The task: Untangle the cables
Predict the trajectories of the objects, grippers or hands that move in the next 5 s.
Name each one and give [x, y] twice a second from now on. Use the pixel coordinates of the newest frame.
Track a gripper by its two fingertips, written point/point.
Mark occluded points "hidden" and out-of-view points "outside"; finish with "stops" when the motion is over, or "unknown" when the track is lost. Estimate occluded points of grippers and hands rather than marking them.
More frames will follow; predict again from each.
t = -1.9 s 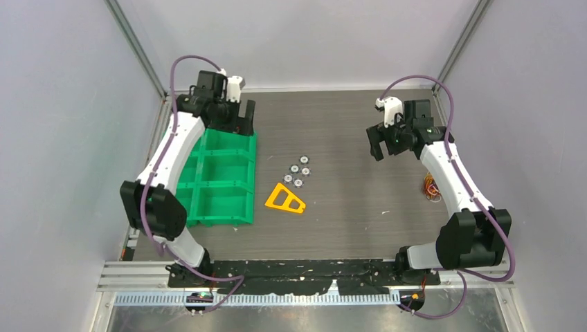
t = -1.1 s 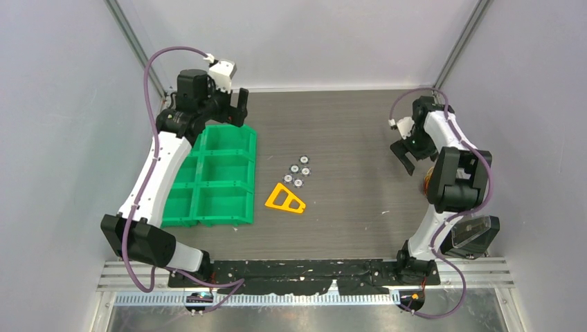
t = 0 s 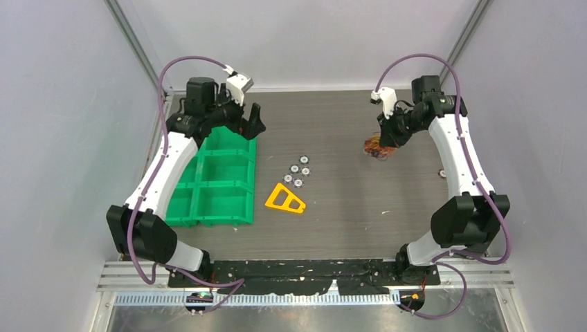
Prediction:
short orange cable: [378, 147] [361, 163] [357, 165] [355, 178] [348, 170] [358, 156] [363, 149] [368, 141] [361, 148] [373, 142] [374, 152]
yellow cable: [378, 146] [361, 161] [355, 163] [353, 177] [346, 168] [357, 152] [361, 144] [363, 134] [354, 144] [326, 142] [318, 143]
blue cable: [378, 149] [361, 166] [357, 168] [355, 181] [345, 174] [355, 159] [358, 153] [363, 145] [356, 153] [347, 147] [345, 152]
white cable: [379, 149] [362, 165] [357, 167] [353, 179] [345, 172] [355, 158] [359, 151] [364, 143] [357, 150] [337, 147] [328, 151]
long red-orange cable: [377, 148] [361, 164] [356, 166] [354, 179] [344, 172] [354, 158] [358, 153] [363, 145] [356, 152] [334, 147] [326, 152]
thin dark brown cable: [378, 149] [362, 166] [357, 168] [352, 180] [343, 173] [354, 158] [358, 153] [361, 145] [354, 153] [339, 152] [331, 156]
robot's left gripper: [246, 113]/[266, 127] [309, 145]/[315, 162] [346, 159]/[348, 177] [350, 167]/[350, 168] [346, 161]/[346, 161] [360, 146]/[360, 147] [355, 153]/[355, 154] [332, 146]/[334, 171] [344, 130]/[349, 152] [316, 148]/[316, 149] [292, 141]/[292, 142]
robot's right gripper: [381, 144]/[382, 144] [362, 155]/[362, 154] [355, 154]/[355, 154] [357, 167]/[367, 152] [364, 171]/[380, 166] [357, 169]/[368, 163] [365, 152]/[366, 152] [372, 142]/[373, 141] [364, 151]/[365, 150] [394, 148]/[394, 147] [413, 153]/[414, 152]

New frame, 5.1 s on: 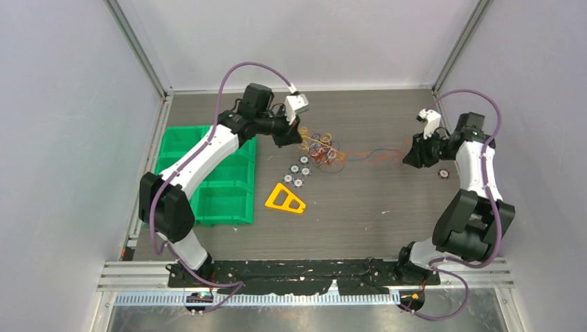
short orange cable: [374, 156] [363, 182] [366, 183] [366, 183] [366, 183] [366, 183] [366, 183] [366, 183] hidden hidden hidden
yellow cable: [316, 144] [346, 145] [344, 129] [340, 129] [346, 132] [342, 111] [358, 126] [380, 127] [393, 128] [393, 128] [379, 135]
blue cable: [344, 154] [350, 169] [325, 153] [331, 169] [336, 170] [352, 159] [377, 148] [387, 161] [396, 158] [398, 156] [387, 162]
white cable: [326, 152] [353, 160] [332, 139] [333, 141] [344, 154] [365, 164] [388, 140] [401, 141] [414, 142] [415, 141] [400, 143]
long red-orange cable: [324, 154] [347, 162] [326, 139] [329, 146] [341, 161] [362, 168] [385, 142] [396, 142] [409, 140] [410, 140] [396, 143]
thin dark brown cable: [328, 157] [347, 162] [323, 143] [324, 147] [338, 155] [357, 158] [382, 140] [396, 142] [411, 143] [411, 143] [397, 145]
robot's left gripper: [303, 140]/[304, 141] [342, 135]/[342, 136] [354, 125]/[355, 125] [348, 120]/[349, 121] [351, 122]/[351, 122] [329, 75]/[330, 76] [308, 88]/[320, 99] [354, 157]/[354, 183] [375, 181]/[366, 206] [378, 184]/[375, 192] [344, 175]/[344, 175]
robot's right gripper: [402, 161]/[407, 158] [360, 159]/[375, 147] [332, 141]/[344, 135] [331, 144]/[341, 130] [336, 144]/[339, 142] [361, 155]/[363, 154] [381, 130]/[383, 129] [398, 129]/[401, 129] [411, 130]/[414, 130] [412, 128]/[415, 129] [406, 130]/[409, 130]

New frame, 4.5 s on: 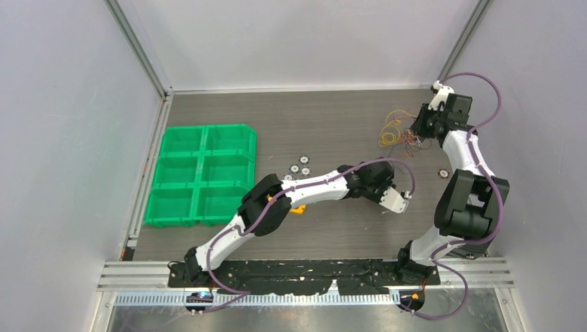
short orange cable: hidden hidden [238, 120] [180, 137] [180, 146] [175, 111] [182, 144] [182, 143] [182, 140] [182, 140] hidden
yellow cable: [393, 128] [378, 135] [362, 142] [349, 139] [339, 144] [340, 144] [338, 145] [334, 158] [330, 165] [324, 155] [318, 120]
blue cable: [398, 156] [386, 162] [374, 169] [365, 169] [357, 173] [359, 172] [358, 172] [361, 181] [363, 188] [366, 190] [379, 198]
white cable: [415, 141] [399, 143] [383, 145] [370, 142] [362, 145] [361, 145] [360, 145] [357, 153] [358, 160] [365, 162] [388, 175]
long red-orange cable: [410, 140] [395, 144] [379, 147] [365, 147] [357, 149] [359, 149] [356, 149] [355, 157] [356, 163] [359, 165] [376, 174]
thin dark brown cable: [411, 143] [396, 145] [381, 148] [368, 149] [359, 150] [359, 152] [358, 150] [356, 157] [357, 163] [362, 164] [381, 173]
robot's left gripper: [377, 185]/[374, 191] [343, 170]/[343, 171] [244, 112]/[245, 113] [181, 123]/[181, 123] [182, 133]/[183, 133] [171, 100]/[172, 100] [176, 133]/[195, 138] [290, 113]/[301, 133] [335, 151]/[335, 151] [317, 133]/[317, 133] [295, 73]/[295, 74]
robot's right gripper: [412, 128]/[415, 129] [405, 130]/[408, 130] [377, 134]/[379, 134] [361, 133]/[364, 132] [352, 137]/[354, 136] [352, 137]/[354, 136] [350, 137]/[352, 136] [348, 145]/[350, 143] [349, 153]/[350, 150] [357, 158]/[361, 154] [377, 169]/[378, 169]

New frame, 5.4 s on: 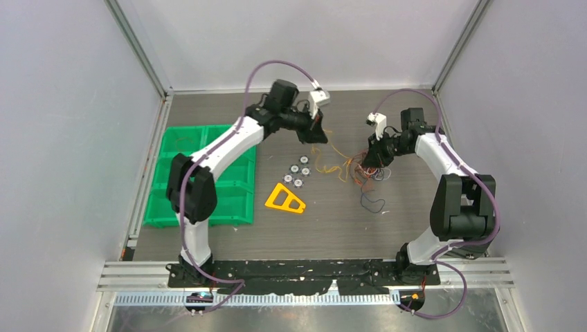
yellow cable: [332, 160] [338, 176] [336, 176] [334, 173] [326, 169] [320, 180] [315, 174] [266, 116] [223, 135] [213, 138] [221, 138]
blue cable: [371, 196] [368, 200] [368, 200] [374, 199] [392, 197] [392, 197] [392, 196] [390, 190] [383, 189] stops
white cable: [377, 172] [376, 174] [376, 175] [388, 174] [404, 172] [404, 172] [403, 171] [401, 165] [393, 165] stops
long red-orange cable: [364, 172] [363, 172] [365, 174] [376, 172] [392, 169] [392, 169] [392, 168] [389, 161] [380, 161] stops
thin dark brown cable: [369, 171] [369, 171] [369, 172] [380, 170] [395, 169] [395, 169] [395, 168] [392, 162] [384, 161] stops
robot's left gripper: [328, 140]/[328, 141] [335, 163]/[340, 175] [343, 167]/[349, 173] [321, 165]/[321, 165] [310, 154]/[321, 163] [316, 162]/[333, 174] [316, 178]/[316, 178] [251, 105]/[252, 105] [217, 129]/[218, 130] [204, 121]/[205, 122] [206, 114]/[207, 114]
robot's right gripper: [363, 165]/[364, 164] [361, 166]/[362, 165] [361, 167]/[362, 167] [385, 164]/[387, 163] [394, 163]/[395, 162] [392, 163]/[394, 163] [393, 162]/[394, 162] [389, 156]/[390, 156] [381, 156]/[382, 156] stops

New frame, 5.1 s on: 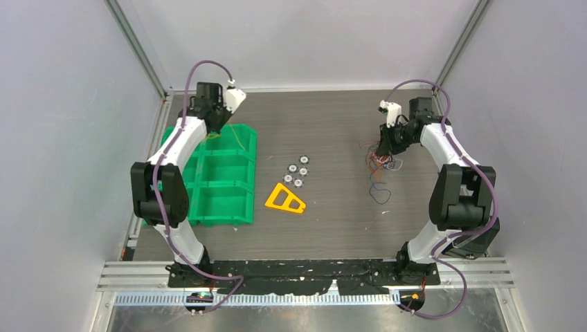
blue cable: [380, 187] [379, 187] [367, 184] [345, 177] [337, 171] [337, 158] [329, 146] [314, 146] [313, 145] [339, 162] [327, 168]
white cable: [390, 163] [389, 163] [377, 157] [361, 146] [357, 144] [362, 140] [372, 136] [380, 140] [388, 146] [390, 147] [362, 145]
long red-orange cable: [377, 160] [376, 159] [364, 154] [347, 142] [346, 134] [355, 133] [371, 133] [382, 136] [394, 142] [396, 140] [366, 135]
thin dark brown cable: [380, 160] [379, 159] [365, 153] [345, 141] [343, 134] [353, 131] [373, 130] [385, 134] [396, 140] [395, 137] [362, 129]
robot's left gripper: [217, 123]/[217, 123] [226, 139]/[228, 141] [247, 109]/[264, 126] [328, 146]/[336, 162] [333, 150]/[338, 159] [335, 158]/[335, 158] [295, 152]/[296, 153] [244, 135]/[244, 136] [201, 110]/[201, 110] [233, 116]/[247, 131] [321, 141]/[325, 156]
robot's right gripper: [377, 154]/[379, 153] [377, 155]/[378, 154] [361, 148]/[362, 147] [347, 134]/[348, 133] [348, 129]/[349, 129] [349, 127]/[350, 127] [376, 128]/[378, 129] [396, 134]/[398, 135] [407, 140]/[409, 140] [403, 134]/[404, 135] [369, 123]/[370, 124]

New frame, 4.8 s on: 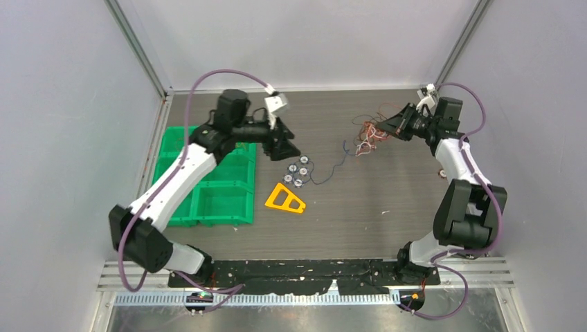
blue cable: [329, 168] [321, 169] [320, 165] [319, 160] [330, 165] [335, 163] [336, 163] [335, 169] [332, 173] stops
white cable: [367, 142] [351, 150] [351, 148] [358, 142] [392, 148] [390, 156] [388, 162] [375, 155] [362, 147] [358, 144] [363, 149]
long red-orange cable: [371, 133] [354, 139] [356, 142] [364, 142] [397, 150] [396, 158] [395, 162] [381, 150] [368, 141] [364, 141] [365, 149]
thin dark brown cable: [368, 127] [350, 132] [344, 140] [342, 144] [357, 146] [362, 141] [387, 158] [373, 149] [358, 137] [349, 124] [332, 105]
robot's left gripper: [295, 138]/[301, 153] [344, 136]/[346, 155] [339, 158]/[339, 159] [308, 157]/[308, 157] [294, 161]/[294, 162] [247, 66]/[248, 66] [235, 49]/[243, 59] [312, 120]/[318, 141] [339, 134]/[343, 154] [341, 143]/[341, 144] [283, 72]/[283, 73]
robot's right gripper: [378, 126]/[378, 127] [356, 130]/[356, 130] [359, 128]/[361, 130] [393, 122]/[394, 122] [407, 126]/[408, 127] [412, 152]/[414, 152] [409, 153]/[410, 153] [369, 134]/[370, 134] [359, 124]/[359, 124] [361, 120]/[361, 120] [376, 131]/[376, 131]

